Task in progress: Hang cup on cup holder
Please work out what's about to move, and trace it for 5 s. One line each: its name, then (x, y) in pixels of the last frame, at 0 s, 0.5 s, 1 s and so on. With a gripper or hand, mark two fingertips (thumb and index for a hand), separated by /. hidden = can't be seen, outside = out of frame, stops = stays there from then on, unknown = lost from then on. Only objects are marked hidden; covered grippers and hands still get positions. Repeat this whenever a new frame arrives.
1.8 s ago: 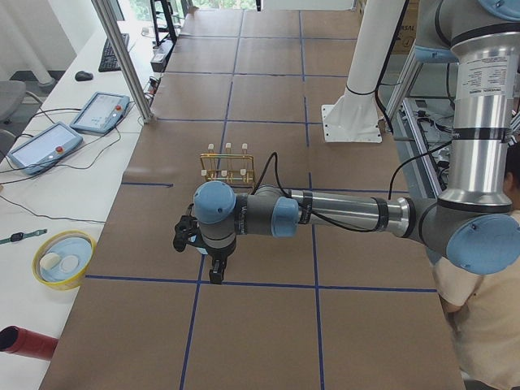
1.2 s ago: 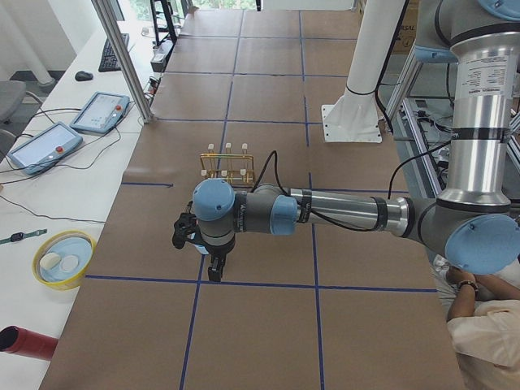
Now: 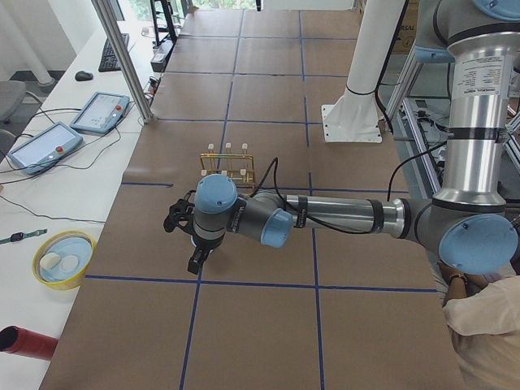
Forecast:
human hand (with wristwatch) on the left: (449, 265)/(441, 264) (460, 269)/(452, 267) (463, 271)/(454, 270) (465, 273)/(455, 272) (467, 274)/(456, 274) (467, 274)/(457, 273) (468, 275)/(458, 272) (468, 275)/(460, 271) (469, 275)/(462, 270) (471, 275)/(464, 269) (473, 275)/(466, 268)
robot's left gripper: (196, 268)/(210, 242) (185, 267)/(200, 242) (178, 261)/(194, 239) (180, 245)/(194, 224) (205, 236)/(216, 215) (220, 242)/(228, 219) (213, 253)/(219, 230) (207, 250)/(213, 228) (207, 254)/(213, 232) (202, 252)/(208, 231) (197, 252)/(204, 231)

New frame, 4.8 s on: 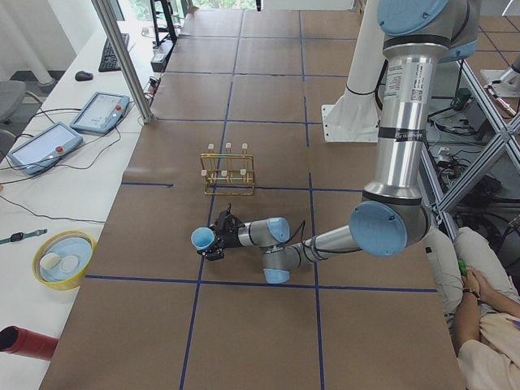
light blue cup: (203, 241) (201, 241) (199, 239) (202, 220) (204, 201) (209, 185) (217, 172) (229, 165) (245, 167) stops
robot's left gripper: (198, 252)/(205, 231) (196, 253)/(202, 232) (194, 251)/(199, 233) (185, 224)/(192, 210) (191, 199)/(203, 192) (198, 172)/(207, 178) (210, 150)/(212, 166) (226, 153)/(225, 171) (240, 156)/(239, 175) (243, 157)/(242, 174) (244, 159)/(243, 176)

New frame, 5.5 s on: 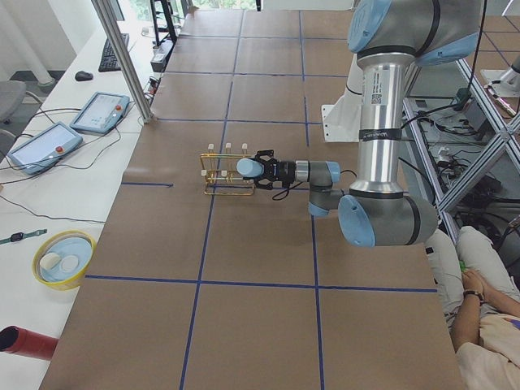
light blue cup: (249, 168) (249, 169) (248, 170) (247, 172) (245, 174) (244, 176) (244, 179) stops
robot's left gripper: (244, 161)/(243, 178) (244, 163)/(243, 179) (243, 163)/(242, 179) (242, 162)/(241, 178) (243, 163)/(242, 179) (245, 160)/(243, 182) (241, 158)/(239, 180) (228, 145)/(225, 169) (209, 151)/(208, 177) (193, 182)/(204, 194) (181, 227)/(200, 216)

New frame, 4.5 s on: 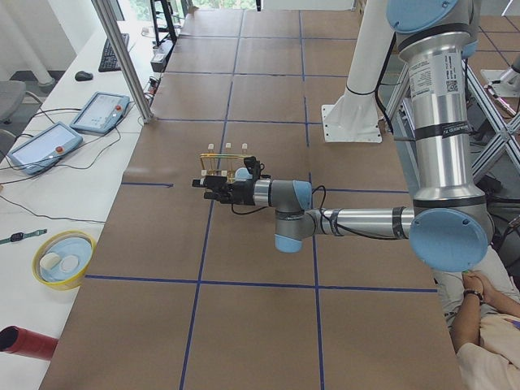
robot's left gripper: (193, 184)/(204, 196) (180, 230)/(199, 217) (187, 272)/(198, 247) (193, 274)/(202, 249) (203, 265)/(213, 239) (210, 273)/(220, 246) (220, 283)/(225, 253) (222, 299)/(228, 269) (219, 296)/(226, 266) (223, 293)/(230, 263) (225, 289)/(232, 259)

